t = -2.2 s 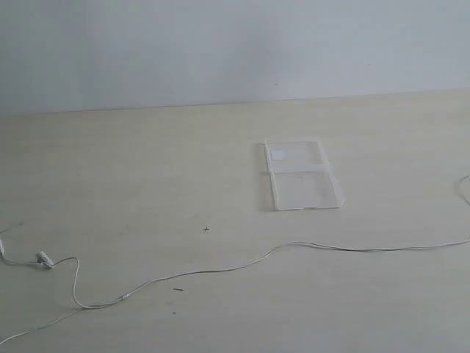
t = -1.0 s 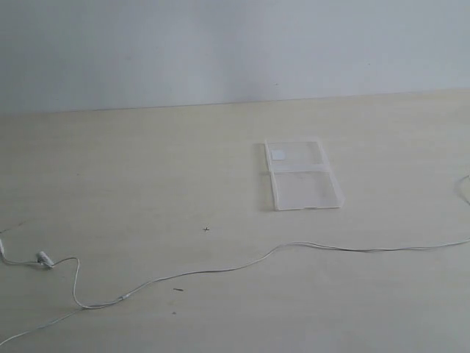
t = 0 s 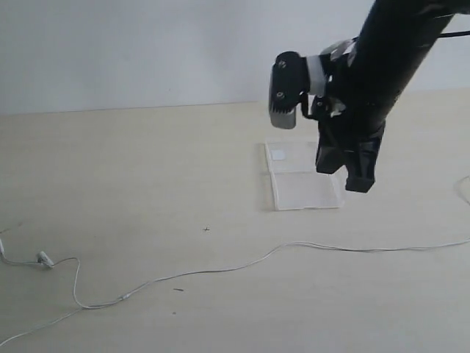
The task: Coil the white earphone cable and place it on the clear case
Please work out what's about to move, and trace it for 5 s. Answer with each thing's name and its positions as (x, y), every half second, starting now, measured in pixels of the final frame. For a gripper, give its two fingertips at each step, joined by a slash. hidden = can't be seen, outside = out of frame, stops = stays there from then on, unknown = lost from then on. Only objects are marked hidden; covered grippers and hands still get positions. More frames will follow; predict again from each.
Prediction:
white earphone cable: (220, 271) (220, 271) (220, 271) (220, 271) (220, 271) (214, 255) (208, 189) (213, 170) (254, 161) (273, 154) (254, 152)
robot's left gripper: outside outside outside outside outside outside outside outside outside outside (72, 156)/(72, 156)
robot's right gripper: (324, 168)/(324, 168) (296, 213)/(296, 213) (293, 257)/(285, 232) (294, 254)/(287, 228) (298, 259)/(291, 235) (279, 235)/(279, 234) (257, 105)/(257, 104) outside outside stops

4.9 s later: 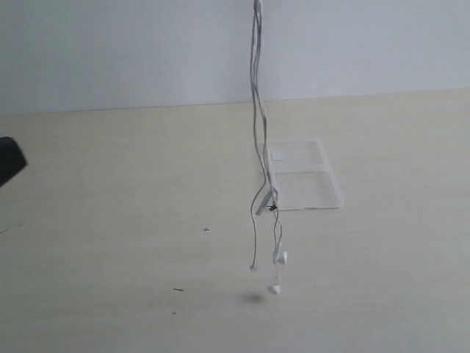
white earphone cable: (264, 151) (210, 158) (227, 154) (223, 152) (220, 155) (203, 139) (187, 123) (178, 112) (199, 123) (175, 114) (140, 99)
robot's left gripper: (31, 154)/(32, 155) (142, 157)/(151, 175) (153, 137)/(175, 170) (173, 117)/(204, 158) (216, 121)/(247, 156) (248, 102)/(260, 116) (249, 119)/(250, 120) (148, 16)/(149, 17) (146, 6)/(147, 6) outside outside
robot's right gripper: outside outside outside outside outside outside outside outside (364, 195)/(365, 194) (288, 212)/(322, 201) (238, 209)/(279, 183)

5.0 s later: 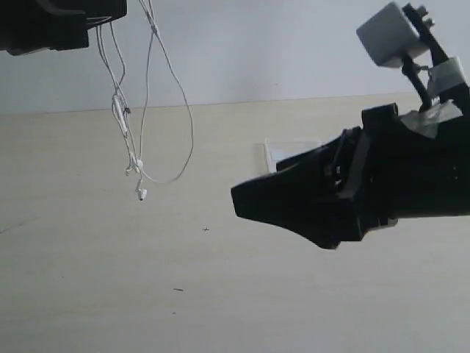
white earphone cable: (140, 99) (150, 108) (161, 117) (165, 118) (167, 125) (164, 122) (167, 110) (170, 107) (173, 111) (173, 105) (173, 97)
robot's left gripper: outside outside (154, 3)/(155, 4) (154, 4)/(155, 5) (156, 4)/(157, 5) (156, 1)/(157, 2) outside outside outside outside outside
robot's right gripper: (238, 209)/(279, 183) (200, 187)/(238, 145) (180, 159)/(222, 114) (141, 156)/(182, 117) (115, 151)/(163, 117) (117, 149)/(162, 118) (114, 140)/(158, 110) (120, 136)/(154, 113) (137, 124)/(138, 124) (148, 135)/(149, 134) (155, 133)/(156, 133)

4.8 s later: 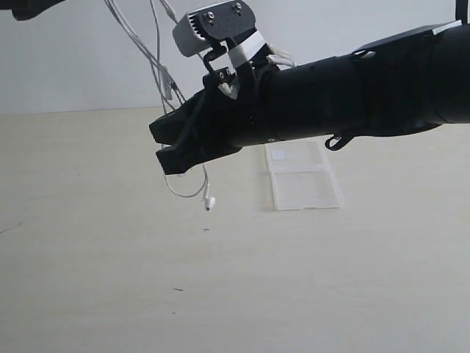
white earphone cable: (174, 96) (171, 98) (167, 96) (157, 102) (146, 109) (138, 115) (138, 115) (115, 130) (102, 137) (103, 135) (117, 124)
robot's left gripper: outside outside/(121, 0) outside (75, 25)/(76, 25) (75, 24)/(76, 24) (71, 21)/(72, 21) (73, 22)/(74, 22) (73, 22)/(74, 23) (70, 20)/(71, 20) (96, 50)/(97, 50) (99, 30)/(100, 31)
robot's right gripper: (153, 134)/(154, 133) (156, 133)/(157, 132) (160, 131)/(161, 130) (186, 111)/(187, 111) (197, 130)/(198, 129) (116, 181)/(117, 180) (122, 170)/(123, 169) (126, 182)/(146, 158) (116, 183)/(153, 157) (115, 171)/(163, 143) (112, 143)/(163, 120)

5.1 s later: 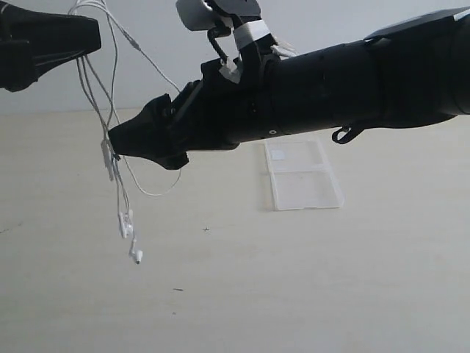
white earphone cable: (120, 121) (120, 121) (121, 121) (117, 113) (136, 113) (146, 113) (140, 104) (140, 105) (143, 97) (139, 105) (134, 109)
robot's left gripper: (99, 30)/(100, 31) (80, 24)/(81, 24) (83, 24)/(84, 24) outside outside outside outside outside outside outside outside
robot's right gripper: (112, 142)/(163, 120) (116, 141)/(167, 118) (128, 140)/(176, 110) (115, 137)/(162, 103) (101, 133)/(149, 99) (103, 160)/(147, 124) (111, 155)/(140, 130) (110, 154)/(135, 132) (121, 143)/(121, 143) (109, 153)/(129, 135) (105, 156)/(130, 133)

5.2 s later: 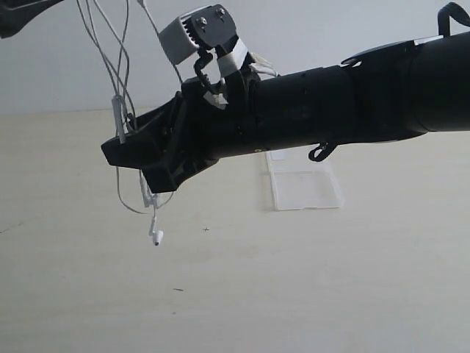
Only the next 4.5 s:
white earphone cable: (132, 110) (123, 104) (114, 99) (76, 92) (87, 92) (100, 89) (113, 87) (126, 85) (126, 74) (121, 64)
robot's right gripper: (103, 156)/(128, 134) (98, 160)/(128, 132) (111, 156)/(146, 127) (111, 154)/(153, 128) (87, 113)/(142, 85) (102, 113)/(157, 88) (95, 102)/(150, 80) (111, 101)/(165, 80) (91, 87)/(147, 67) (91, 87)/(146, 67)

